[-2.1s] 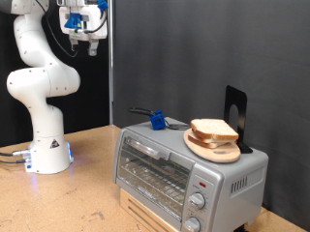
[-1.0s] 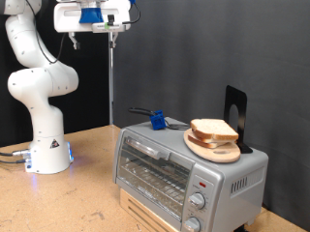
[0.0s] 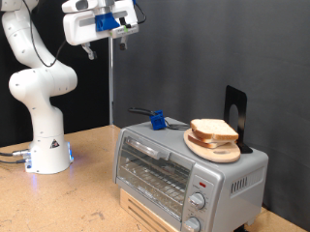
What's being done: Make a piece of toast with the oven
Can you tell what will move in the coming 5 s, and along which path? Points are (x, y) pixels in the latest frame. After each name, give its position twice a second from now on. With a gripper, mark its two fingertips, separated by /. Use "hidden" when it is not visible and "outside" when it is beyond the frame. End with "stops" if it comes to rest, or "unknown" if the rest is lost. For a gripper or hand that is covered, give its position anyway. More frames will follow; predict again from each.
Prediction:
glass toaster oven door: (151, 178) (151, 178) (151, 178) (151, 178) (150, 178) (149, 178) (143, 182) (135, 188) (129, 199) (124, 218) (124, 221)
gripper: (95, 58)/(121, 51) (109, 81)/(135, 73) (114, 95)/(141, 88) (112, 111)/(139, 107) (111, 129)/(139, 126) (108, 143)/(136, 140) (89, 147)/(119, 146) (72, 163)/(104, 165) (58, 180)/(92, 184) (53, 196)/(86, 201) (60, 198)/(93, 199)

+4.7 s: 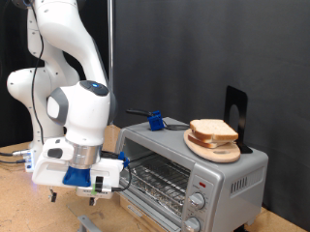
gripper: (55, 200)/(88, 204) (66, 195)/(99, 193) (90, 170)/(121, 157) (101, 152)/(130, 138) (130, 121)/(144, 102) (140, 107)/(146, 90) (153, 80)/(151, 70) (152, 58)/(152, 53) (148, 60)/(149, 55) (151, 85)/(152, 80) (152, 102)/(152, 97)

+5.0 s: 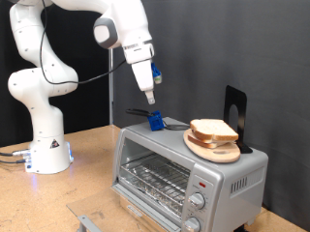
gripper: (152, 102)/(152, 97) (156, 110)/(156, 104) (156, 115)/(155, 107) (155, 119)/(154, 111) (155, 124)/(154, 116) (156, 125)/(156, 117) (157, 124)/(157, 118) (158, 123)/(158, 118) (159, 123)/(158, 118) (159, 125)/(158, 117) (158, 127)/(157, 119)

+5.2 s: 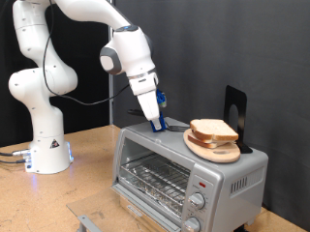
gripper: (158, 127)/(158, 119) (159, 128)/(159, 119) (160, 127)/(160, 121) (160, 126)/(160, 121) (161, 127)/(160, 120) (161, 128)/(160, 120) (159, 126)/(158, 117) (158, 124)/(156, 114) (157, 120)/(155, 113) (156, 121)/(154, 113) (155, 124)/(153, 116)

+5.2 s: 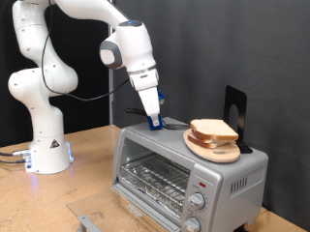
black spatula with blue grip block: (156, 120) (156, 120) (157, 119) (158, 118) (162, 112) (167, 103) (157, 100) (140, 101) (136, 106) (137, 114) (144, 124)
gripper: (156, 124)/(154, 116) (156, 124)/(154, 116) (156, 125)/(153, 118) (157, 123)/(155, 119) (160, 120)/(159, 116) (163, 105)/(161, 100) (156, 104)/(159, 99) (131, 106)/(137, 101) (122, 108)/(128, 102) (128, 118)/(134, 112) (136, 127)/(141, 121)

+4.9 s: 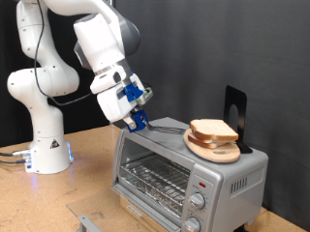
black spatula with blue grip block: (143, 123) (149, 125) (151, 124) (152, 124) (152, 124) (153, 122) (155, 121) (162, 121) (170, 121) (177, 122) (183, 123)
gripper: (135, 126)/(140, 120) (141, 129)/(146, 123) (143, 128)/(148, 122) (144, 129)/(148, 123) (144, 129)/(148, 123) (146, 127)/(150, 121) (148, 126)/(152, 120) (154, 123)/(158, 117) (163, 125)/(167, 119) (172, 124)/(176, 117) (178, 126)/(182, 120)

